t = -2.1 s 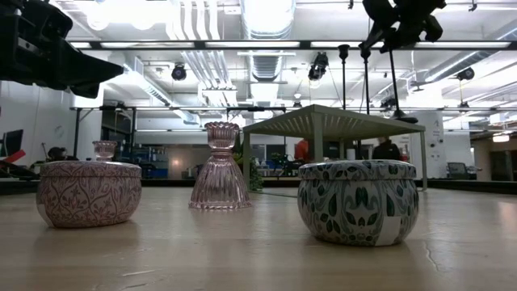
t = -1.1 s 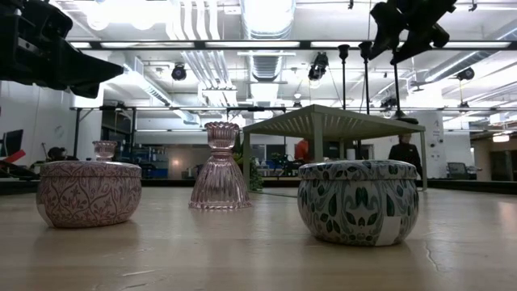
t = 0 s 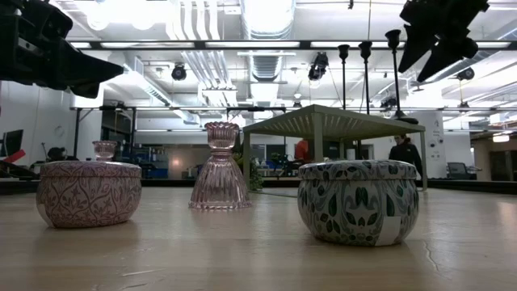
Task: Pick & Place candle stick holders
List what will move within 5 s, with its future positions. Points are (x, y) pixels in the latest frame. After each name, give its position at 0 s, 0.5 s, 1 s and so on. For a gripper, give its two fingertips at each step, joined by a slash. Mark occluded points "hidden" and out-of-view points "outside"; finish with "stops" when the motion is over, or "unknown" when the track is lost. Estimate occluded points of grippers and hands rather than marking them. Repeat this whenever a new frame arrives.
robot's right gripper: (401, 73)/(418, 81) (420, 104)/(434, 108) (419, 108)/(425, 109) (422, 118)/(422, 118) (417, 118)/(417, 118) (412, 116)/(412, 116) (413, 118)/(413, 118) (399, 95)/(399, 95) (369, 60)/(369, 60) (372, 55)/(372, 55) (408, 6)/(408, 6)

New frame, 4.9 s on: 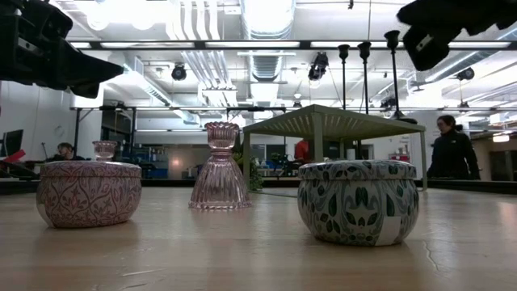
robot's left gripper: (120, 75)/(119, 74) (120, 75)/(119, 74) (120, 75)/(119, 74) (120, 75)/(119, 74) (120, 75)/(119, 74) (120, 68)/(119, 67) (123, 28)/(122, 26) (132, 22)/(132, 20) (188, 55)/(189, 38) (198, 66)/(200, 43) (228, 94)/(232, 81)
robot's right gripper: (400, 17)/(400, 17) (445, 5)/(445, 5) (452, 30)/(452, 30) (439, 61)/(439, 61) (447, 64)/(447, 64) (440, 66)/(440, 66) (435, 69)/(435, 69) (439, 68)/(439, 68) (436, 71)/(436, 71) stops

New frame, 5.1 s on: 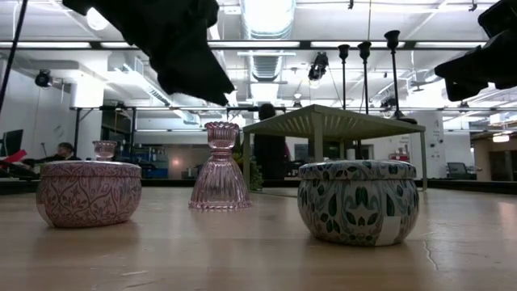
pink ribbed glass candlestick holder: (221, 166) (221, 166) (218, 166) (219, 166) (221, 166) (223, 166) (223, 166) (223, 166) (232, 165) (243, 164) (255, 163)
robot's left gripper: (227, 102)/(232, 91) (222, 125)/(226, 117) (222, 136)/(226, 130) (224, 133)/(224, 132) (231, 124)/(231, 124) (228, 97)/(228, 95) (228, 95)/(222, 85) (228, 115)/(221, 108) (232, 135)/(227, 135) (228, 134)/(227, 134) (245, 102)/(245, 102)

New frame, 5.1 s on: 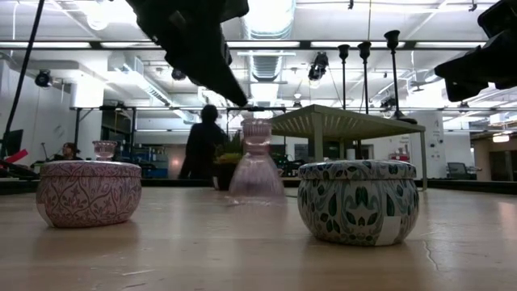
pink ribbed glass candlestick holder: (257, 162) (266, 167) (264, 167) (261, 166) (265, 158) (273, 131) (282, 92) (288, 82) (294, 81) (301, 96) (303, 100)
robot's left gripper: (244, 105)/(244, 105) (247, 109)/(246, 108) (263, 129)/(259, 132) (266, 141)/(263, 146) (259, 140)/(258, 141) (264, 99)/(264, 99) (272, 64)/(272, 64) (276, 48)/(276, 48) (284, 57)/(285, 57) (296, 82)/(297, 82) (298, 84)/(298, 85)

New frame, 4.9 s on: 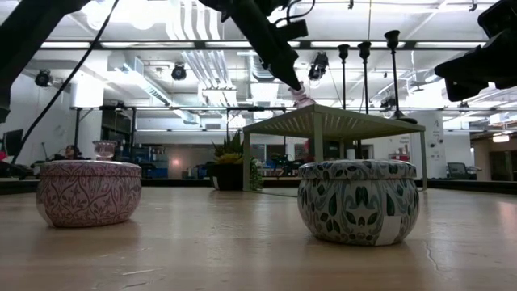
pink ribbed glass candlestick holder: (303, 100) (303, 100) (298, 104) (295, 107) (293, 107) (294, 107) (295, 107) (298, 107) (304, 108) (306, 108) (309, 108)
robot's left gripper: (298, 85)/(298, 85) (298, 84)/(298, 85) (297, 87)/(297, 88) (299, 81)/(301, 83) (288, 77)/(292, 78) (278, 94)/(287, 95) (274, 112)/(284, 116) (284, 108)/(295, 110) (290, 111)/(301, 114) (294, 103)/(305, 104) (300, 103)/(309, 104)

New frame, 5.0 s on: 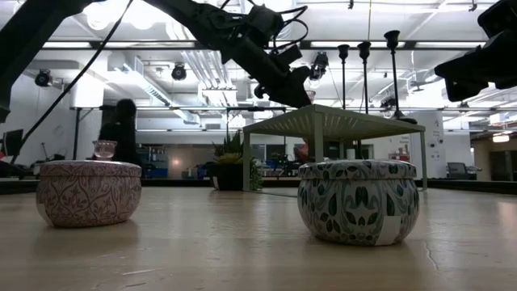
robot's left gripper: (300, 103)/(309, 104) (300, 101)/(309, 102) (307, 99)/(317, 99) (310, 101)/(320, 101) (312, 97)/(322, 96) (310, 101)/(320, 100) (299, 103)/(308, 102) (292, 115)/(299, 115) (294, 119)/(297, 119) (301, 114)/(302, 114) (300, 117)/(301, 116)

